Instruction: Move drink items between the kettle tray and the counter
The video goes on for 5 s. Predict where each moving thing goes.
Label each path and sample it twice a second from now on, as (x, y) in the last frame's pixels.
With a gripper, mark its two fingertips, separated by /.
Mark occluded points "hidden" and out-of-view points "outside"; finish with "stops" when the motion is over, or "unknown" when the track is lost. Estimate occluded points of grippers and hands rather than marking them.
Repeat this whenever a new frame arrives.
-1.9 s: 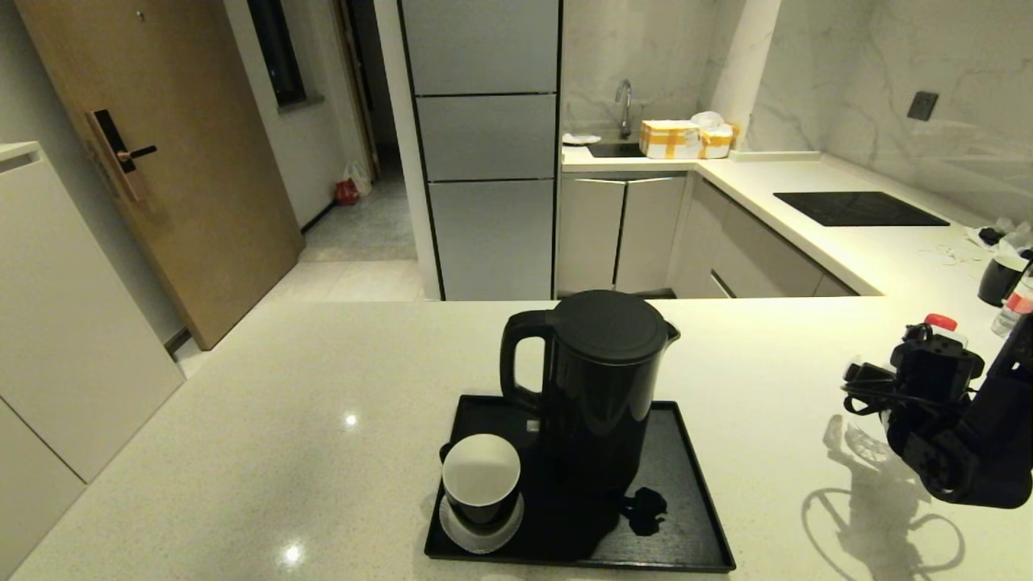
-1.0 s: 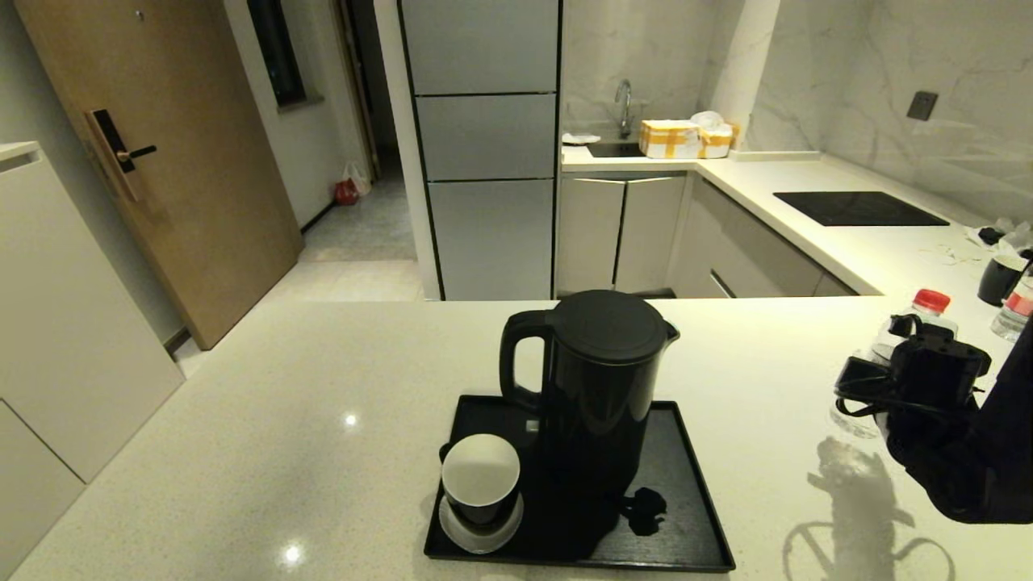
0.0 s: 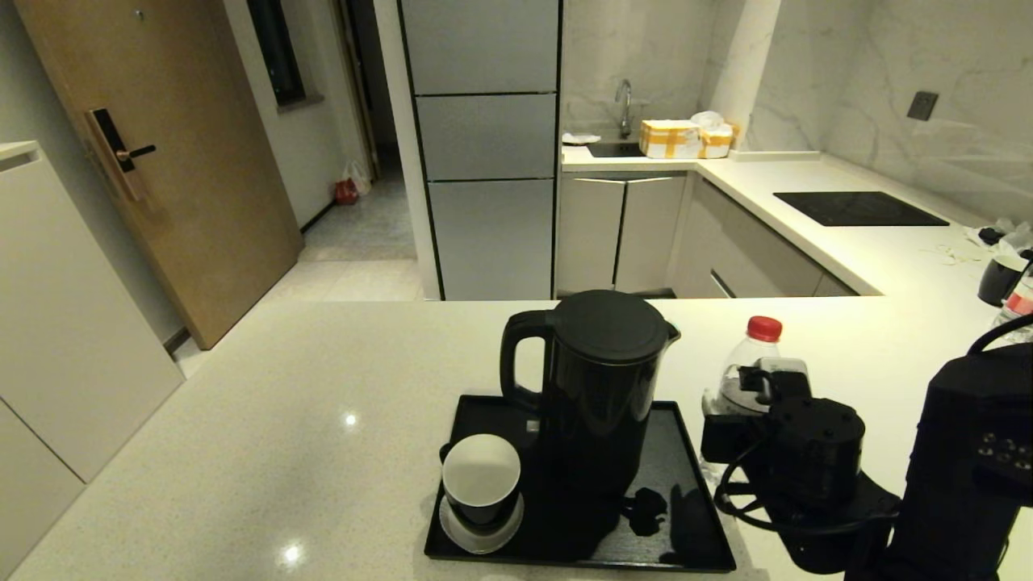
clear water bottle with red cap: (743, 405) (722, 421) (704, 428) (695, 437) (697, 440) (695, 431) (694, 428) (694, 444) (699, 456) (702, 462) (702, 467)
robot's right gripper: (710, 396)/(750, 397) (688, 413)/(727, 415) (673, 417)/(711, 418) (666, 428)/(704, 428) (666, 442)/(704, 442) (661, 416)/(699, 416) (665, 416)/(703, 417) (663, 438)/(701, 437) (670, 459)/(708, 456) (661, 465)/(722, 460) (660, 473)/(734, 464)

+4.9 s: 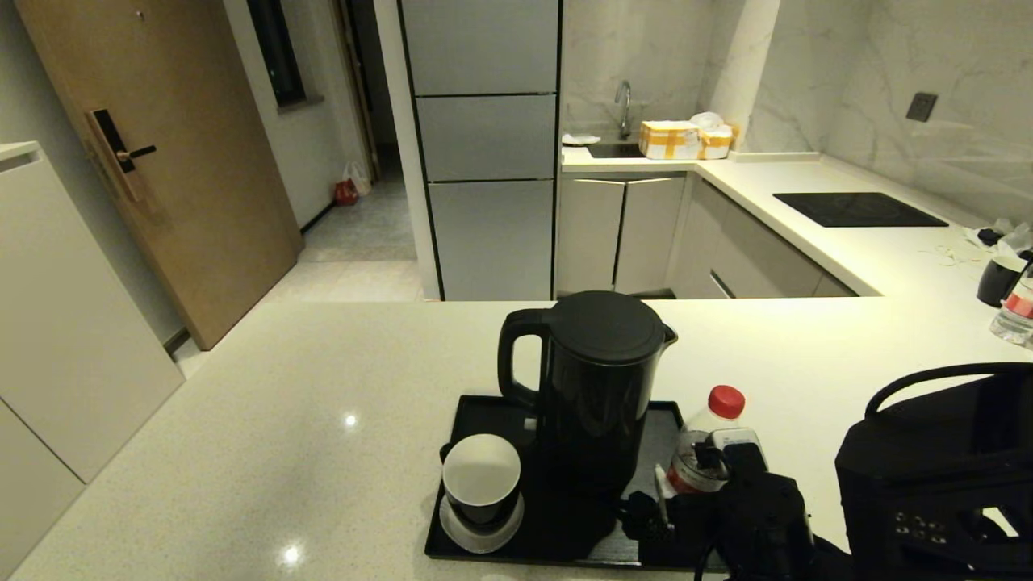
robot's right gripper: (661, 473)/(733, 465) (666, 489)/(747, 474) (676, 506)/(763, 483) (695, 468)/(790, 448) (705, 448)/(803, 431) (756, 368)/(836, 366) (840, 322)/(843, 322) outside outside outside outside

